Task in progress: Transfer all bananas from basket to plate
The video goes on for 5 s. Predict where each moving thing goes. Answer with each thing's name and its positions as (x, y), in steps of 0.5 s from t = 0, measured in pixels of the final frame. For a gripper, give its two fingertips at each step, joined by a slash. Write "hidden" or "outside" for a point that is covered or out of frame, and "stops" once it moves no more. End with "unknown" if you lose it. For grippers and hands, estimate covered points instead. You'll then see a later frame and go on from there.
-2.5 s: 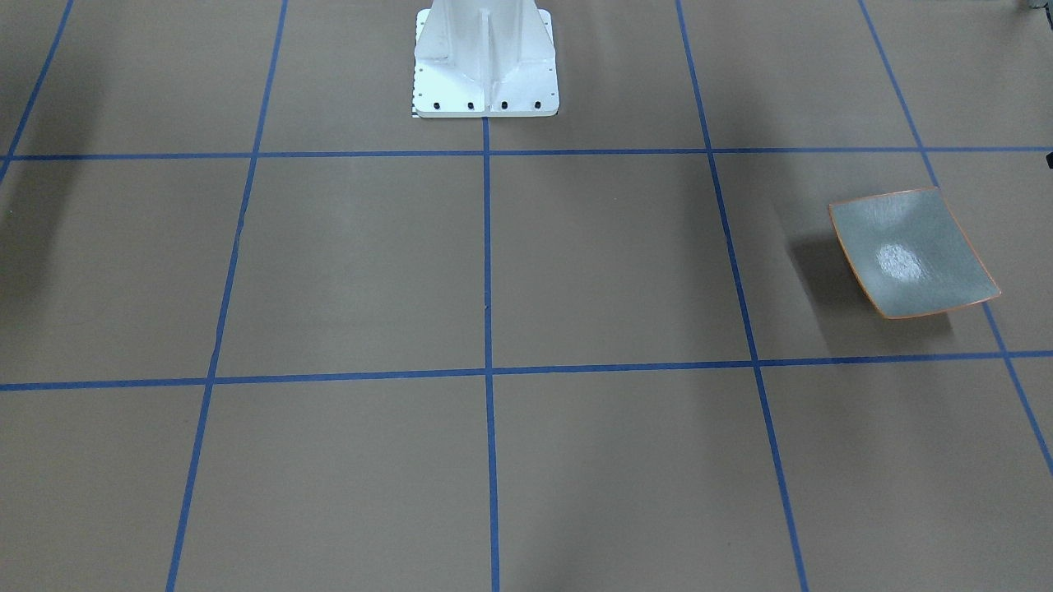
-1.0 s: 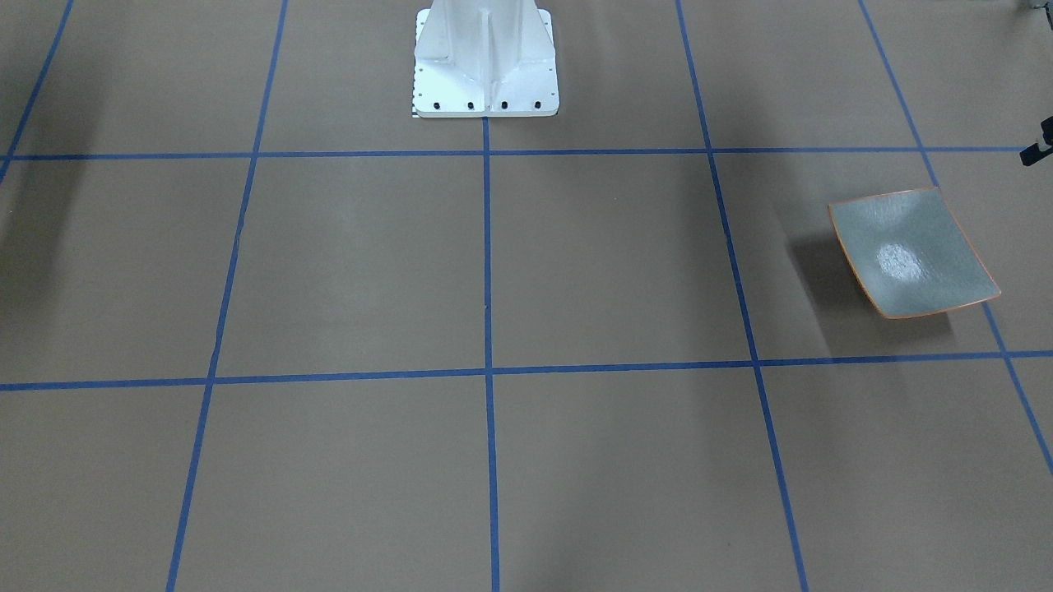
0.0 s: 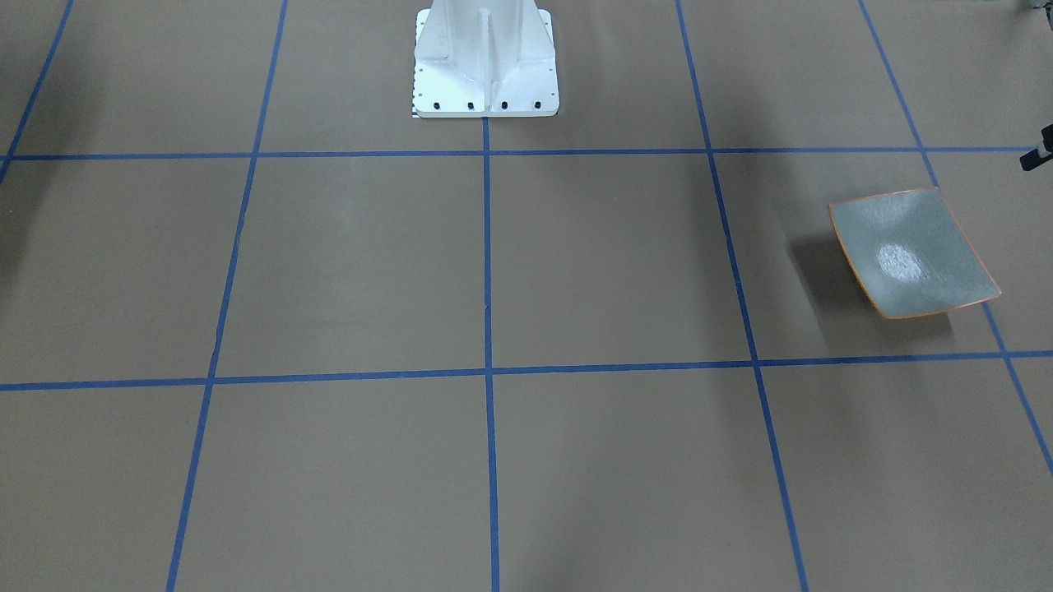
small yellow banana: hidden hidden hidden hidden hidden hidden hidden hidden (164, 306) (218, 285) (321, 245)
robot's left gripper: outside/(1022, 166) outside/(1022, 167) outside/(1022, 167) outside/(1022, 167) outside/(1027, 175) outside/(1045, 208) outside/(998, 227) (857, 263)/(799, 218) (686, 236)/(627, 210) (603, 218)/(548, 211) (581, 207)/(530, 210)
robot's right gripper: outside outside outside outside outside outside outside outside (96, 286)/(60, 306) (249, 255)/(216, 276) (398, 203)/(372, 221)

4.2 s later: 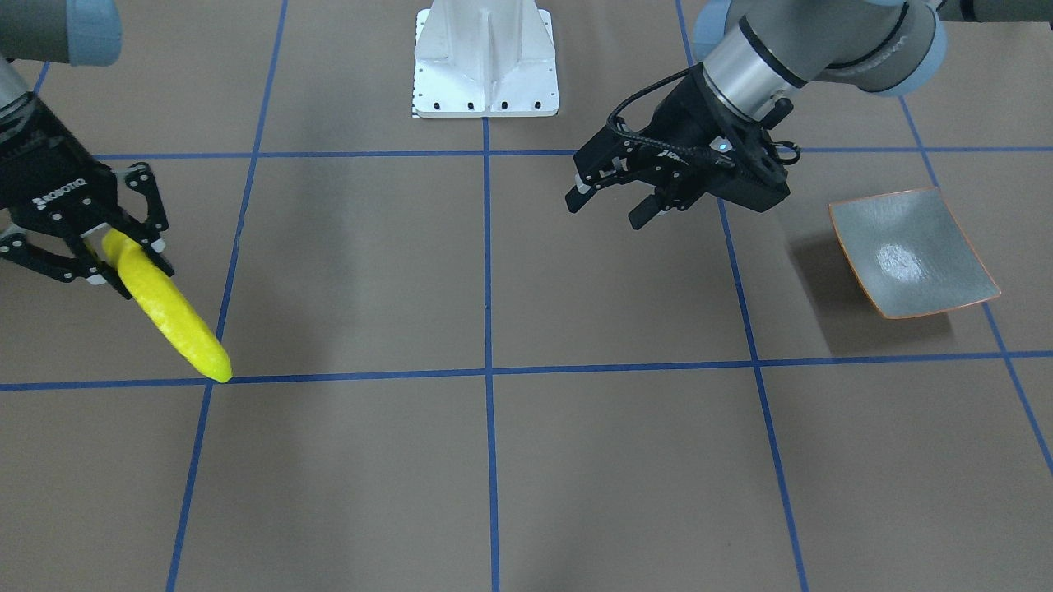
small yellow banana: (164, 306) (268, 266) (371, 226) (474, 186) (490, 175) (492, 173) (497, 174) (518, 177) (628, 167) (751, 155) (845, 155)
robot's left gripper: (631, 223)/(572, 207) (591, 213)/(538, 213) (572, 200)/(523, 208) (542, 192)/(497, 205) (528, 189)/(484, 203) (514, 194)/(489, 201) (511, 194)/(492, 200) (551, 201)/(533, 206) (640, 184)/(624, 186) (778, 174)/(762, 175) (912, 185)/(894, 184)
robot's right gripper: (171, 275)/(136, 296) (328, 227)/(298, 247) (433, 188)/(409, 203) (469, 163)/(447, 176) (486, 150)/(464, 163) (487, 149)/(466, 162) (499, 134)/(454, 160) (479, 145)/(413, 182) (385, 192)/(310, 230) (240, 225)/(159, 251) (99, 243)/(11, 270)

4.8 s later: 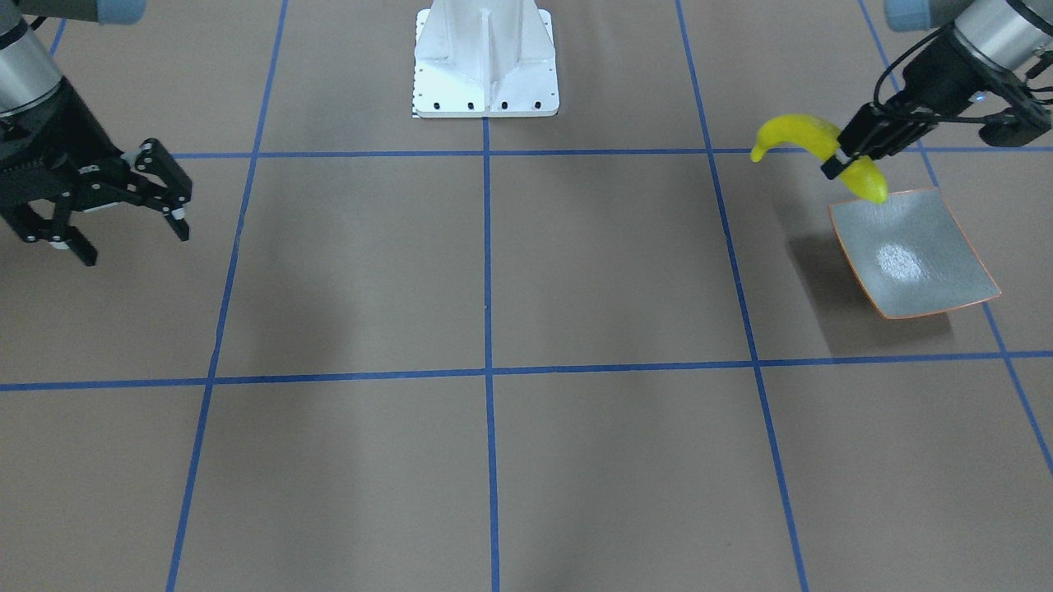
small yellow banana: (823, 148) (877, 165) (931, 181) (944, 218) (952, 283) (964, 354) (990, 375) stops
robot's left gripper: (866, 178)/(850, 178) (946, 196)/(926, 194) (956, 214)/(936, 212) (957, 246)/(937, 244) (959, 256)/(936, 253) (962, 257)/(934, 252) (962, 257)/(931, 251) (979, 264)/(930, 251) (1037, 267)/(977, 247) outside/(1010, 249) outside/(1026, 315)
robot's right gripper: (160, 242)/(75, 266) (30, 234)/outside (0, 231)/outside outside outside outside outside outside outside outside outside

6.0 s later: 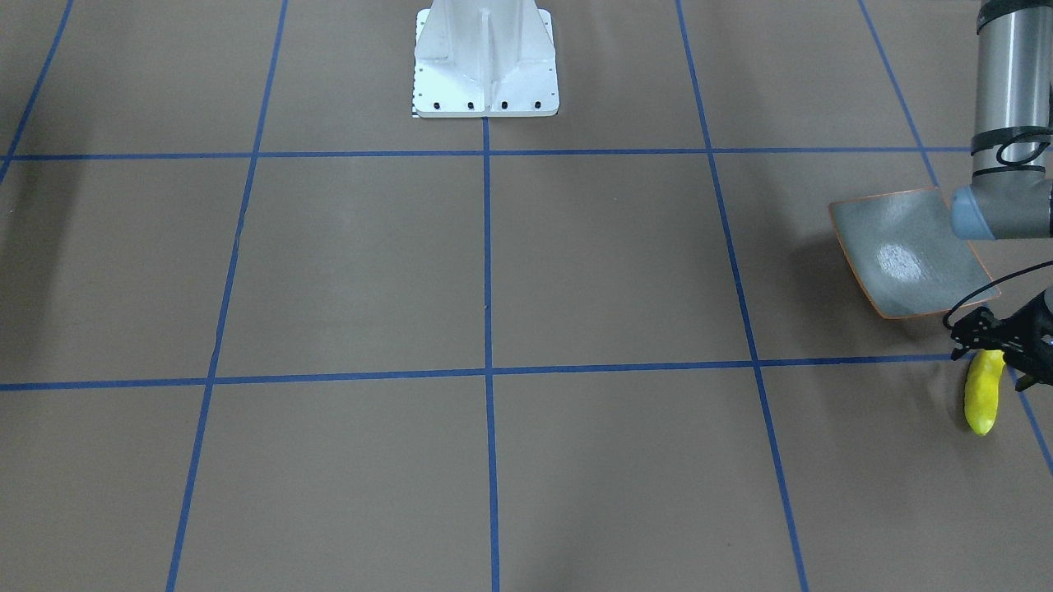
small yellow banana: (990, 375) (990, 375) (990, 375) (998, 381) hidden hidden hidden hidden (903, 253) stops
robot's left gripper: (1022, 386)/(962, 357) (1036, 384)/(977, 357) (1030, 381)/(973, 356) (1011, 374)/(975, 358) (1005, 359)/(982, 348) outside (1004, 249)/(981, 245) (956, 228)/(933, 225) (961, 225)/(905, 213) (959, 215)/(904, 198) (958, 214)/(902, 196)

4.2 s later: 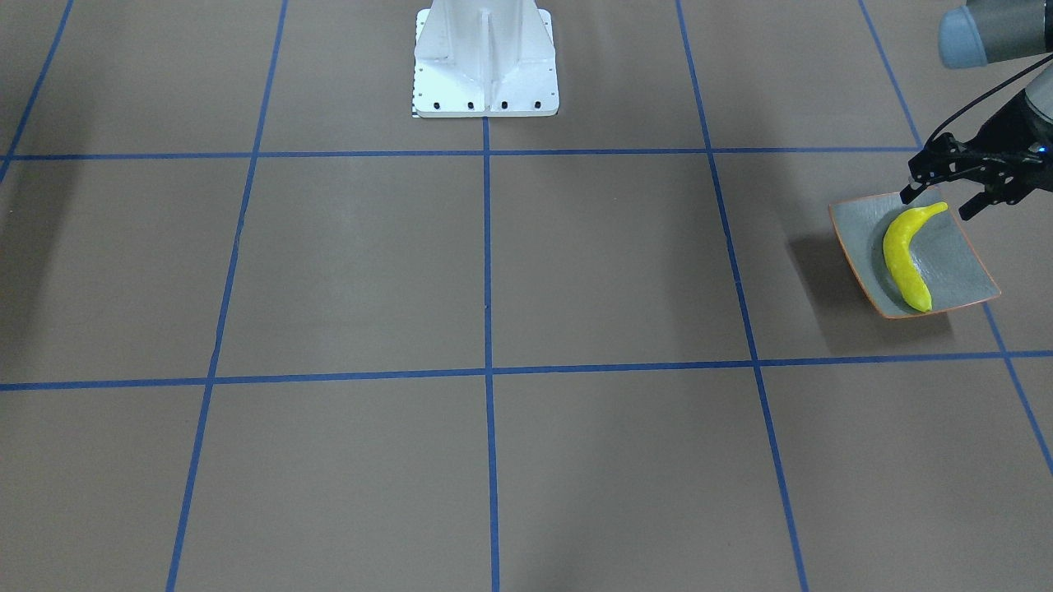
robot's left gripper: (958, 217)/(903, 202) (959, 215)/(903, 197) (958, 213)/(901, 193) (957, 211)/(900, 191) (956, 212)/(899, 191) (962, 214)/(903, 195) (963, 215)/(904, 195) (962, 214)/(903, 195) (958, 216)/(900, 196) (906, 236)/(847, 205) (719, 230)/(666, 189)

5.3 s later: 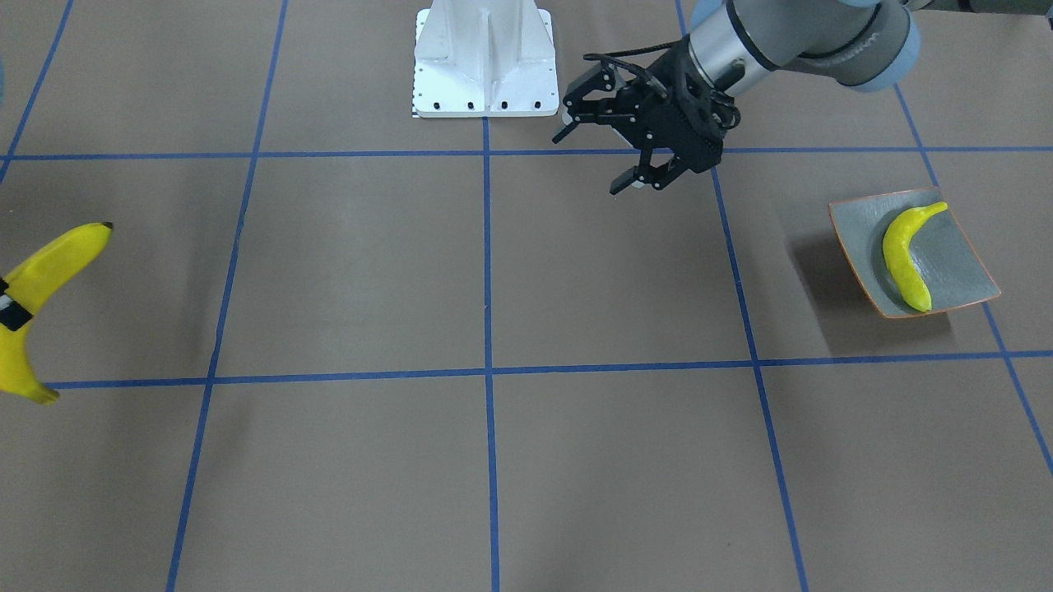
large yellow banana: (30, 306) (183, 267) (336, 228) (398, 199) (437, 173) (477, 147) (487, 141) (520, 155) (592, 185) (664, 216) (835, 230)
robot's left gripper: (613, 190)/(561, 142) (559, 159)/(508, 106) (544, 144)/(493, 91) (532, 118)/(480, 66) (526, 114)/(476, 61) (517, 110)/(476, 65) (501, 97)/(481, 75) (510, 104)/(491, 83) (587, 154)/(568, 138) (735, 190)/(717, 178) (842, 200)/(822, 191)
robot's right gripper: (19, 326)/(1, 318) (235, 280)/(215, 278) (392, 221)/(370, 223) (461, 179)/(439, 185) (481, 157)/(458, 165) (492, 137)/(469, 147) (497, 137)/(473, 148) (498, 127)/(445, 154) (403, 182)/(350, 199) (272, 249)/(212, 249) (133, 260)/(64, 260)

